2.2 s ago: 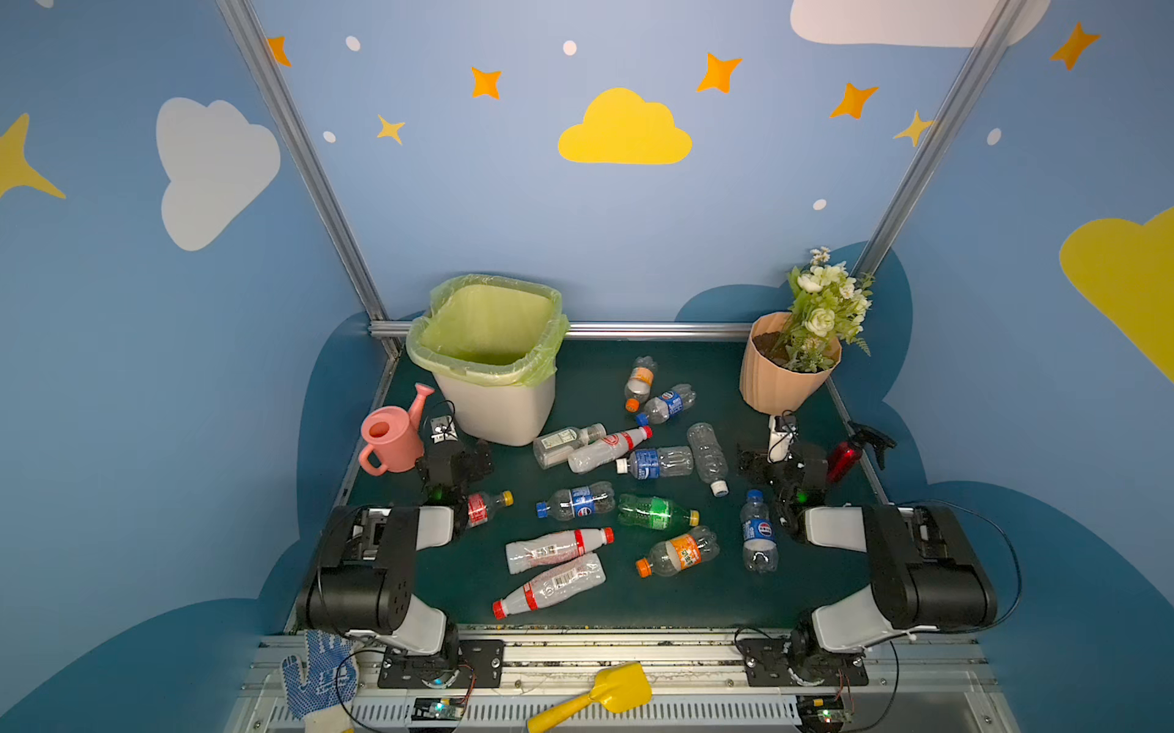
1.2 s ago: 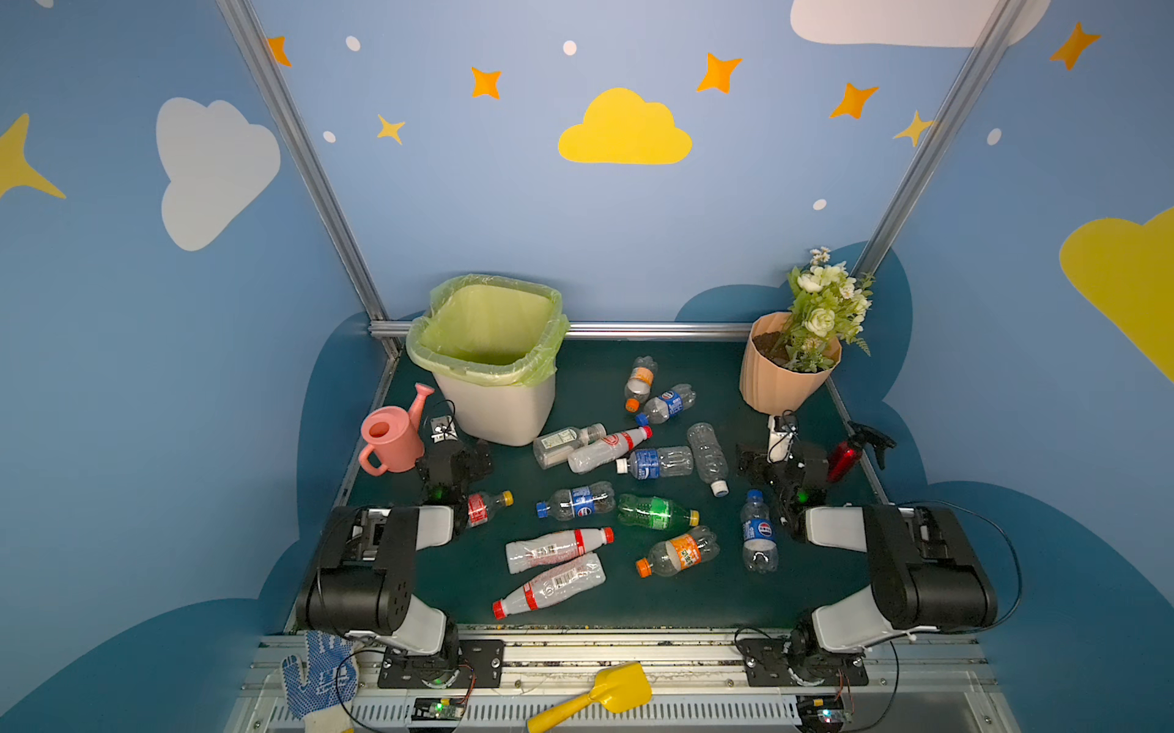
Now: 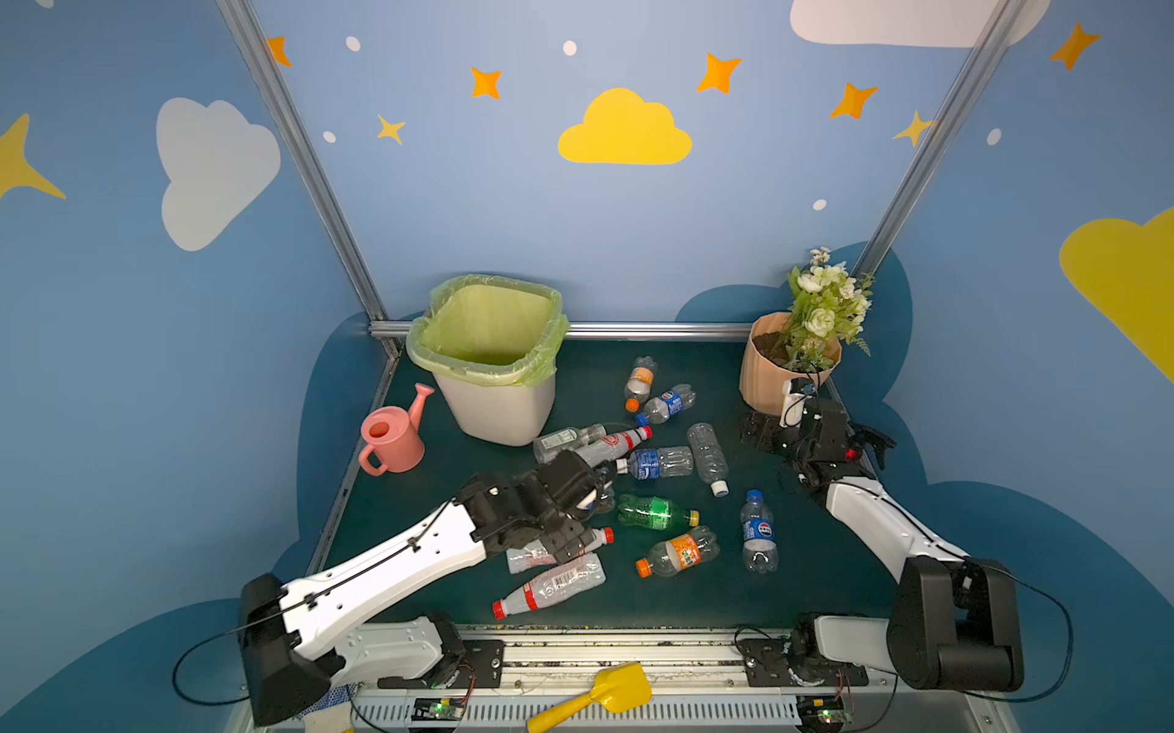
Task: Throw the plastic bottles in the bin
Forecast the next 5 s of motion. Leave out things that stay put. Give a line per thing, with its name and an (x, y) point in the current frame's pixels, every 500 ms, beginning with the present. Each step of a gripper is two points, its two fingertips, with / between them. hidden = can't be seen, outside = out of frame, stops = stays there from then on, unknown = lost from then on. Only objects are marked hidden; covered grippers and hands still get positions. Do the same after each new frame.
white bottle with red cap: (552, 586) (552, 586) (548, 589) (546, 590) (549, 592) (556, 549) (565, 437) (572, 341) hidden hidden hidden
left gripper: (560, 555)/(585, 546) (558, 597)/(585, 585) (568, 584)/(585, 598) (575, 575)/(586, 607) (577, 573)/(588, 604) (574, 532)/(590, 559) (564, 437)/(590, 458) (542, 340)/(580, 355) (513, 340)/(563, 349) (537, 419)/(577, 416) (561, 498)/(592, 484)

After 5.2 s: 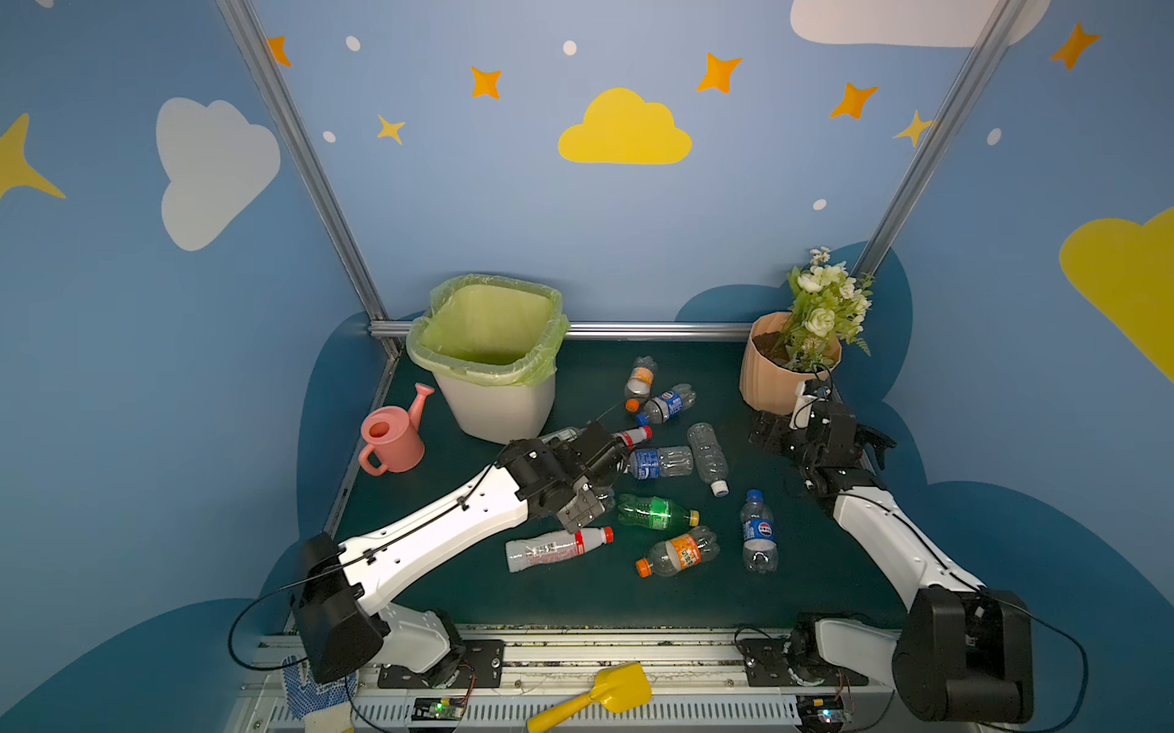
white bottle with red cap: (556, 548) (556, 548) (556, 548) (561, 549) (567, 546) (562, 468) (511, 326) (508, 330) hidden hidden hidden
left gripper: (570, 530)/(598, 511) (573, 538)/(591, 555) (571, 538)/(586, 571) (569, 539)/(586, 567) (567, 539)/(588, 560) (550, 463)/(579, 479) (488, 336)/(536, 337) (473, 296)/(525, 291) (472, 285)/(547, 281) (555, 401)/(596, 412) (592, 437)/(616, 457)

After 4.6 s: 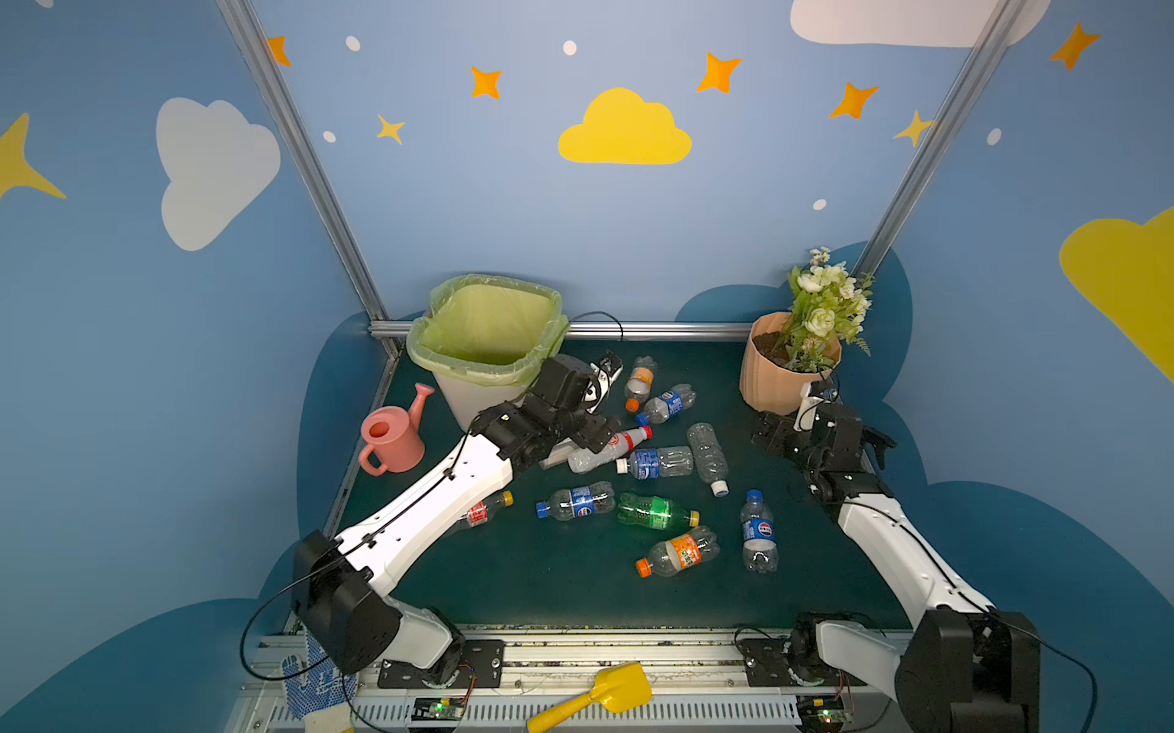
white bottle with red cap: (607, 449) (607, 449) (607, 449) (607, 449) (611, 453) (614, 454) (617, 441) (615, 393) (566, 329) (486, 275) hidden
left gripper: (576, 431)/(607, 445) (596, 438)/(618, 460) (602, 441)/(618, 469) (604, 440)/(618, 467) (604, 442)/(620, 465) (605, 443)/(620, 464) (604, 434)/(621, 456) (591, 405)/(613, 424) (540, 356)/(568, 366) (468, 304)/(504, 302) (439, 315)/(503, 312)
right gripper: (758, 416)/(809, 412) (756, 420)/(807, 416) (754, 421)/(805, 418) (754, 421)/(805, 418) (754, 421)/(805, 418) (754, 421)/(805, 418) (754, 421)/(805, 418) (752, 421)/(803, 418) (748, 418)/(799, 415) (744, 415)/(793, 411) (738, 405)/(783, 400)

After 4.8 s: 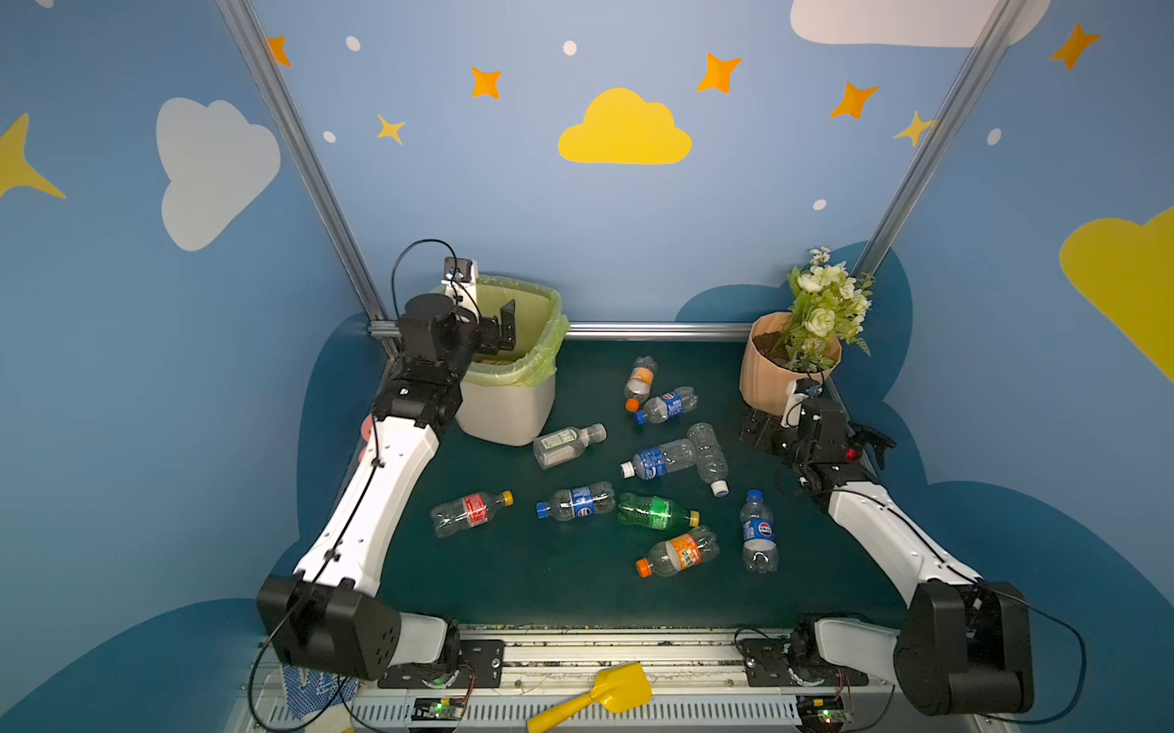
orange-label bottle: (638, 383) (638, 383) (638, 383) (638, 383) (638, 383) (639, 383) (641, 364) (637, 301) (587, 262) (514, 324) hidden
left gripper: (449, 302)/(512, 301) (418, 340)/(487, 336) (403, 393)/(464, 385) (399, 429)/(451, 421) (399, 434)/(449, 427) (402, 435)/(452, 427) (404, 436)/(454, 429) (405, 437)/(456, 430) (405, 438)/(457, 431) (408, 438)/(459, 431) (436, 439)/(490, 434)
right gripper: (745, 412)/(794, 409) (725, 391)/(759, 382) (685, 375)/(711, 367) (643, 376)/(667, 374) (628, 380)/(652, 383) (628, 379)/(652, 383) (627, 365)/(653, 368) (620, 312)/(652, 313) (568, 284)/(606, 276) (525, 317)/(560, 307) (588, 332)/(624, 331)

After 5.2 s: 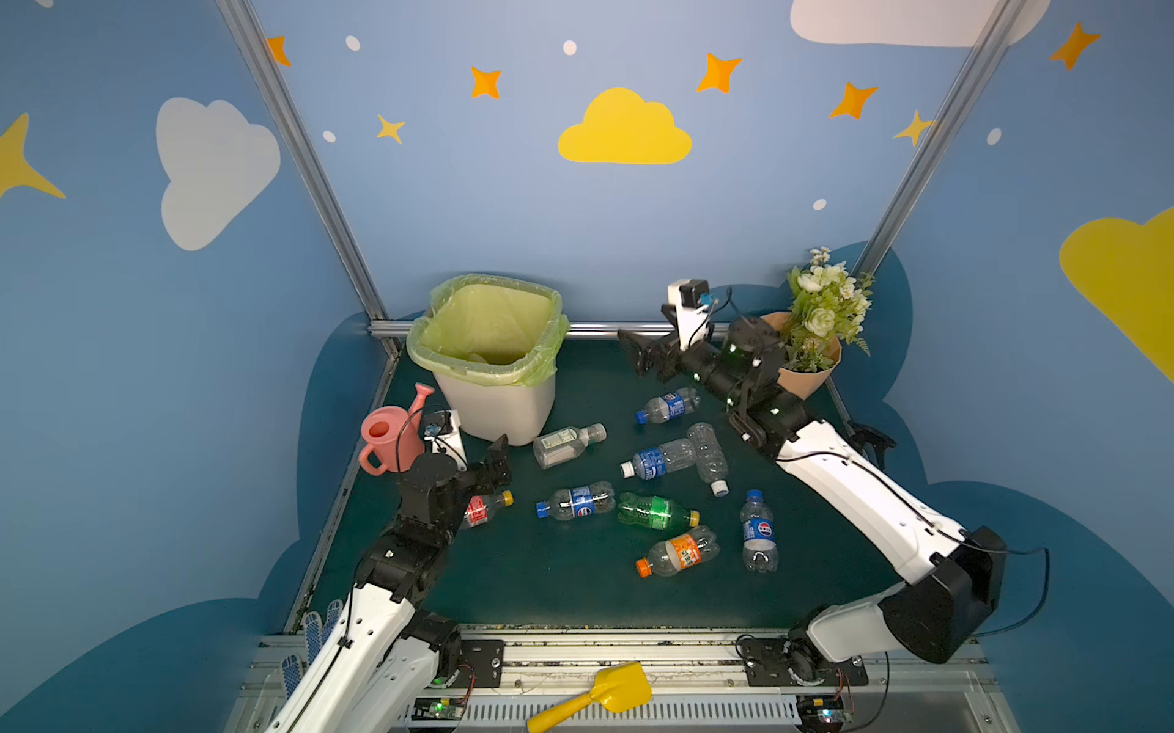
clear square bottle with white cap: (567, 443) (567, 443) (567, 443) (567, 444) (569, 446) (570, 447) (574, 451) (581, 405) (517, 326) (484, 297) (519, 335)
left gripper: (449, 440)/(504, 436) (530, 453)/(566, 457) (566, 460)/(591, 473) (579, 446)/(598, 468) (574, 436)/(590, 463) (574, 434)/(589, 462) (574, 436)/(591, 456) (565, 409)/(589, 423) (493, 339)/(539, 341) (449, 302)/(501, 296) (443, 314)/(510, 308)
right gripper: (618, 334)/(657, 335) (672, 375)/(704, 377) (697, 379)/(726, 381) (708, 378)/(737, 382) (708, 380)/(737, 383) (708, 381)/(737, 385) (710, 381)/(739, 385) (714, 381)/(743, 383) stops

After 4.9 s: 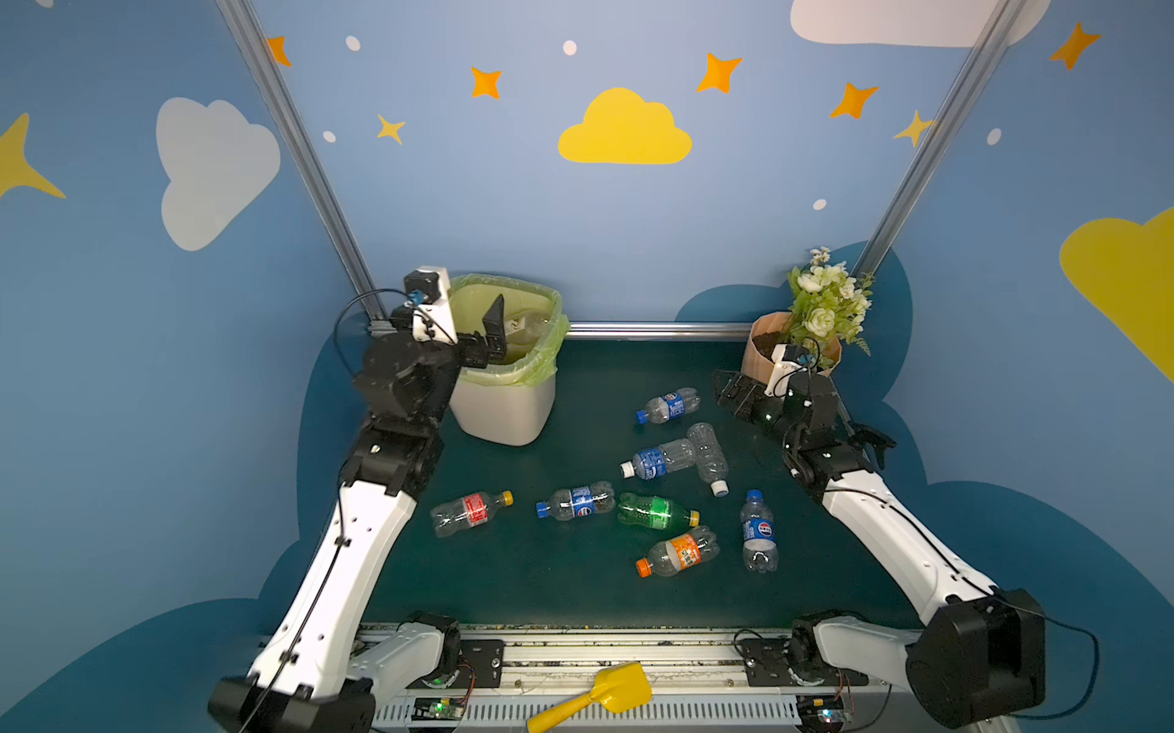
blue-label bottle with blue cap: (578, 502) (578, 502) (578, 502) (578, 502) (578, 502) (578, 508) (580, 490) (540, 393) hidden hidden hidden
left gripper: (433, 301)/(501, 295) (483, 366)/(547, 362) (529, 449)/(569, 457) (562, 502)/(582, 522) (572, 498)/(585, 528) (576, 495)/(587, 524) (571, 481)/(585, 507) (518, 388)/(557, 404) (474, 314)/(526, 317) (446, 295)/(512, 291) (413, 340)/(483, 334)
right gripper: (721, 377)/(752, 379) (718, 391)/(747, 392) (715, 396)/(743, 395) (714, 398)/(741, 396) (714, 398)/(741, 396) (715, 398)/(743, 396) (719, 396)/(746, 394) (718, 395)/(747, 393) (722, 392)/(751, 390) (734, 393)/(765, 392) (735, 400)/(765, 398)

